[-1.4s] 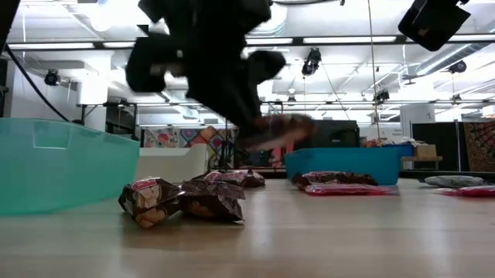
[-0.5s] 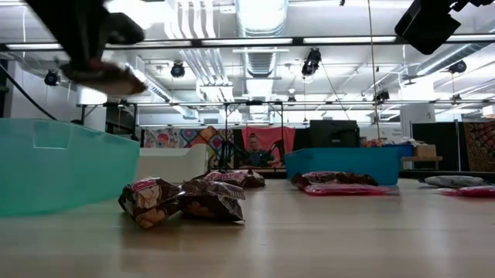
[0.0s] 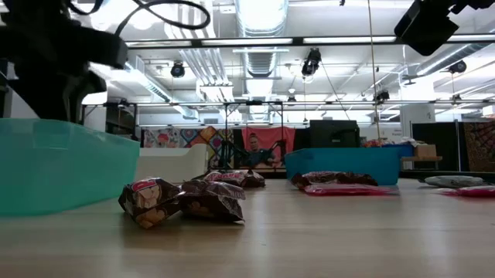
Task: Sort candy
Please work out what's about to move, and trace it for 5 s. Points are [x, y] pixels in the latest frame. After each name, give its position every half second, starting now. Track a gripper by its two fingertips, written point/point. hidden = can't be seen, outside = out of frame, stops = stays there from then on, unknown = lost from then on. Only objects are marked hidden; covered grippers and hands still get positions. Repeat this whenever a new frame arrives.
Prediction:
pink candy packet: [472, 192] [472, 192] [472, 192] [472, 192] [472, 192] [473, 188] [464, 188] [454, 190] [443, 192] stops
robot's left gripper: [68, 142]/[65, 142] [75, 146]/[69, 147] [99, 121]/[86, 120] [168, 54]/[156, 48] [193, 45]/[190, 39] [193, 48]/[192, 42] [195, 47]/[194, 40] [234, 16]/[230, 3] [249, 34]/[247, 23] [248, 48]/[248, 41] [240, 72]/[239, 69]
robot's right gripper: [435, 4]/[407, 38] [434, 5]/[407, 39] [422, 14]/[407, 48] [455, 93]/[459, 111] outside outside outside [428, 87]/[428, 87] [430, 122]/[430, 122] [432, 138]/[443, 149] [434, 188]/[457, 190]

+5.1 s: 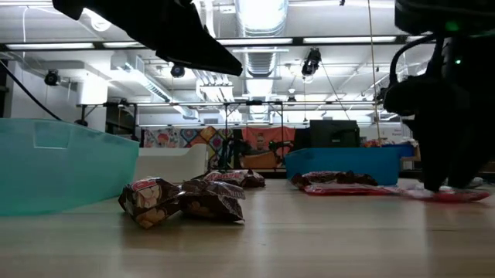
pink candy packet: [442, 193] [415, 146] [389, 99] [362, 52] [348, 34] [339, 27] [333, 26] [327, 26] [323, 30] [319, 36] [316, 33]
robot's left gripper: [240, 72]/[240, 69] [243, 63]/[238, 56] [253, 40]/[249, 26] [295, 41]/[297, 26] [308, 42]/[313, 26] [308, 32]/[313, 16] [312, 23]/[318, 7] [314, 20]/[314, 20] [308, 38]/[308, 38] [308, 35]/[308, 35] [305, 30]/[305, 26]
robot's right gripper: [434, 193]/[456, 195] [442, 198]/[447, 198] [437, 135]/[437, 135] [362, 58]/[362, 58] [346, 36]/[346, 36] [331, 30]/[331, 30] [322, 27]/[322, 28] [319, 26]/[321, 29] outside/[334, 20] [327, 18]/[326, 32] [321, 14]/[321, 14]

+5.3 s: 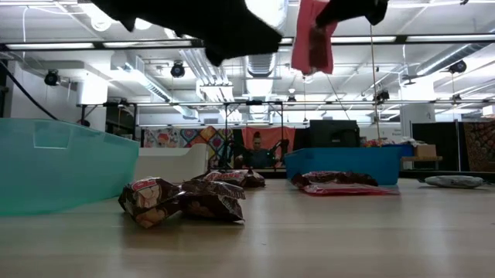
pink candy packet: [314, 32] [333, 97] [343, 142] [336, 154] hidden hidden hidden hidden hidden hidden hidden
brown candy packet: [223, 180] [223, 180] [223, 180] [223, 180] [223, 180] [223, 180] [223, 180] [223, 180] [224, 180] [224, 173] [187, 131]
robot's left gripper: [275, 49]/[278, 42] [237, 42]/[241, 34] [238, 51]/[242, 43] [238, 51]/[242, 42] [242, 68]/[246, 61] [236, 81]/[237, 72] [234, 129]/[233, 128] [231, 166]/[230, 174] [228, 178]/[227, 184] [230, 172]/[229, 174] [212, 117]/[210, 117]
robot's right gripper: [317, 26]/[317, 26] [336, 97]/[336, 97] [338, 126]/[338, 126] [326, 146]/[328, 145] [305, 131]/[311, 130] [309, 96]/[313, 99] [333, 61]/[333, 70] [343, 51]/[341, 62] [344, 50]/[342, 61] [348, 58]/[345, 68] [350, 64]/[348, 74]

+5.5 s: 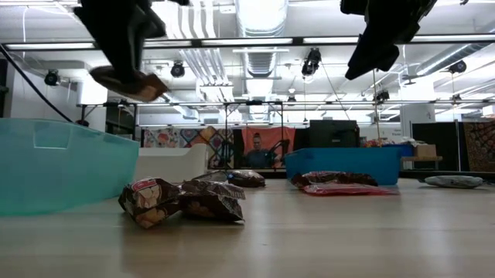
brown candy packet: [129, 83] [68, 127] hidden hidden hidden hidden hidden hidden hidden hidden hidden
silver candy bar: [453, 181] [453, 181] [453, 181] [453, 181] [453, 181] [453, 181] [451, 179] [423, 131] [365, 50] [333, 13] [325, 9]
robot's left gripper: [129, 83]/[127, 83] [80, 131]/[77, 131] [79, 133]/[72, 134] [114, 95]/[101, 93] [152, 37]/[148, 34] [161, 16]/[160, 14] outside outside [261, 18]/[265, 3] outside outside
robot's right gripper: [350, 67]/[348, 77] [357, 72]/[355, 81] [360, 72]/[358, 82] [408, 106]/[409, 112] [460, 142]/[465, 140] [464, 178]/[470, 173] [464, 192]/[465, 190] [457, 152]/[457, 152] [348, 41]/[346, 43] [327, 11]/[325, 13] [324, 11]/[321, 14]

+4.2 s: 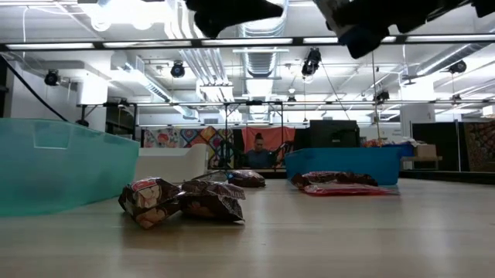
silver candy bar: [338, 15] [330, 12] [322, 8] [259, 53] [197, 99] [161, 134] [165, 147] hidden hidden hidden hidden
robot's left gripper: [281, 9]/outside outside outside outside [178, 91]/[179, 91] [164, 128]/[164, 128] [163, 135]/[168, 139] [192, 112]/[196, 112] [222, 68]/[221, 62] [226, 50]/[224, 42] [267, 75]/[268, 69]
robot's right gripper: [332, 18]/[329, 21] [325, 5]/[323, 8] [321, 14]/[317, 19] [319, 28]/[313, 41] [320, 26]/[316, 43] [321, 28]/[316, 45] [320, 44]/[320, 59] [327, 60]/[330, 77] [369, 97]/[365, 106] [390, 134]/[381, 137] [400, 133]/[390, 137]

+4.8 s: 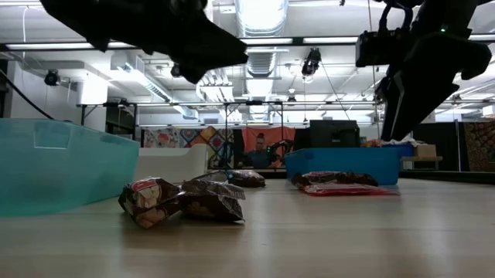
brown candy packet: [325, 181] [327, 180] [329, 180] [331, 180] [331, 180] [333, 179] [337, 178] [318, 99] [196, 83] [78, 99] hidden
robot's left gripper: [248, 59]/[247, 52] [293, 117]/[296, 114] [311, 168]/[316, 167] [311, 175]/[319, 175] [314, 167]/[321, 172] [318, 179]/[326, 183] [324, 180]/[325, 181] [304, 105]/[305, 103] [181, 85]/[179, 83] [56, 93]/[53, 91] [24, 109]/[17, 104]
robot's right gripper: [394, 138]/[385, 140] [405, 129]/[394, 133] [394, 125]/[386, 129] [389, 125]/[382, 129] [380, 122]/[375, 126] stops

